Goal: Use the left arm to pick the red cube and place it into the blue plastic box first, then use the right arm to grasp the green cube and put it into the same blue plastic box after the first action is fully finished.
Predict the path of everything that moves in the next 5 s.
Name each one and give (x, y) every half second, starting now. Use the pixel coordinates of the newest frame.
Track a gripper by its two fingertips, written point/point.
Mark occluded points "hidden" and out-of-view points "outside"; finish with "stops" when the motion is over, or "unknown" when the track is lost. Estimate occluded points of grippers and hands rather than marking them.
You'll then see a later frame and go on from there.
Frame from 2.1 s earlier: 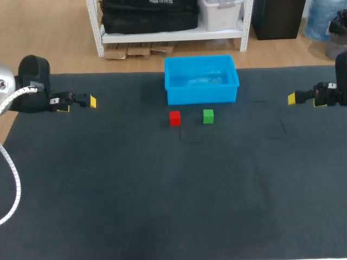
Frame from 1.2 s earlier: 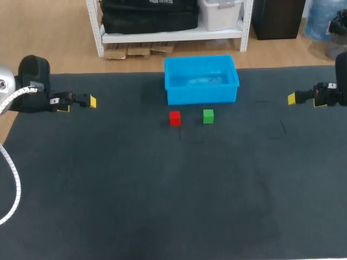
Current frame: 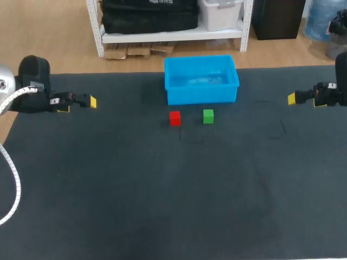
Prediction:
robot's left gripper: (68, 109)/(93, 106) (72, 106)/(97, 102) (82, 99)/(109, 94) (93, 92)/(123, 87) (113, 79)/(144, 76) (130, 76)/(161, 74) (137, 75)/(169, 74) (140, 79)/(172, 77) (144, 82)/(176, 81) (148, 86)/(179, 86) (151, 94)/(181, 94)

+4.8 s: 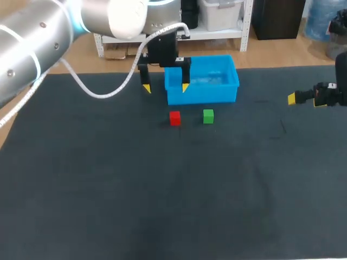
red cube: (175, 119) (175, 119) (175, 119) (175, 119) (175, 119) (175, 119) (175, 119) (175, 119) (172, 119) (170, 116) (169, 111)
robot's left gripper: (150, 91)/(180, 91) (153, 98)/(183, 98) (155, 104)/(184, 105) (156, 110)/(185, 110) (155, 117)/(183, 117) (155, 121)/(182, 119) (155, 122)/(183, 122) (154, 123)/(182, 122) (158, 124)/(178, 123) (163, 124)/(173, 124) (163, 121)/(173, 121)

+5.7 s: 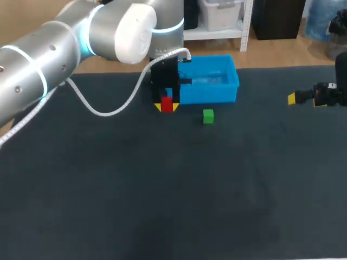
red cube: (167, 105) (162, 95) (160, 83) (160, 69) (163, 64) (166, 58) (174, 54) (178, 51) (180, 55) (181, 59) (181, 66)
robot's left gripper: (160, 109)/(171, 109) (156, 100)/(167, 100) (155, 88)/(166, 88) (156, 74)/(166, 74) (158, 66)/(168, 65) (162, 64)/(172, 63) (171, 60)/(181, 59) (175, 56)/(185, 55) (178, 59)/(187, 58) (178, 63)/(187, 62) (178, 70)/(187, 69)

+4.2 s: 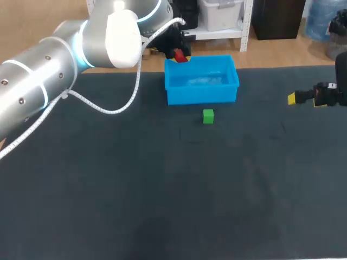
red cube: (181, 56) (182, 62) (181, 69) (182, 79) (183, 87) stops
robot's left gripper: (177, 60)/(187, 59) (179, 66)/(188, 65) (178, 73)/(187, 72) (174, 75)/(192, 73) (170, 72)/(196, 69) (165, 67)/(192, 64) (156, 67)/(183, 66) (144, 73)/(170, 75) (136, 78)/(159, 83) (129, 82)/(151, 89) (123, 91)/(144, 98)

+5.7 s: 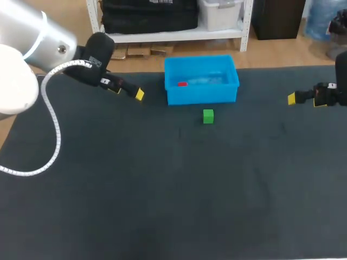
robot's left gripper: (119, 91)/(140, 98) (128, 91)/(148, 99) stops
robot's right gripper: (290, 102)/(315, 104) (290, 102)/(315, 104) (290, 102)/(315, 104) (290, 103)/(314, 105) (277, 106)/(304, 110) (266, 103)/(297, 106) (257, 102)/(290, 104) (250, 100)/(283, 100) (234, 96)/(266, 95) (218, 96)/(250, 94) (206, 96)/(238, 94)

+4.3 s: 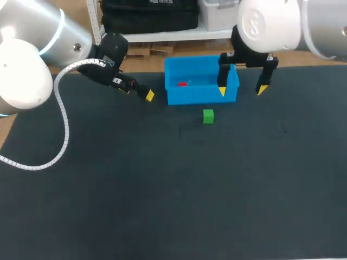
robot's right gripper: (224, 96)/(257, 94) (212, 96)/(244, 94) (199, 97)/(231, 95) (193, 103)/(224, 101) (194, 106)/(223, 104) (195, 112)/(224, 110) (194, 117)/(223, 115) (192, 117)/(220, 115) (193, 118)/(221, 116) (194, 119)/(221, 118) (195, 121)/(221, 120)

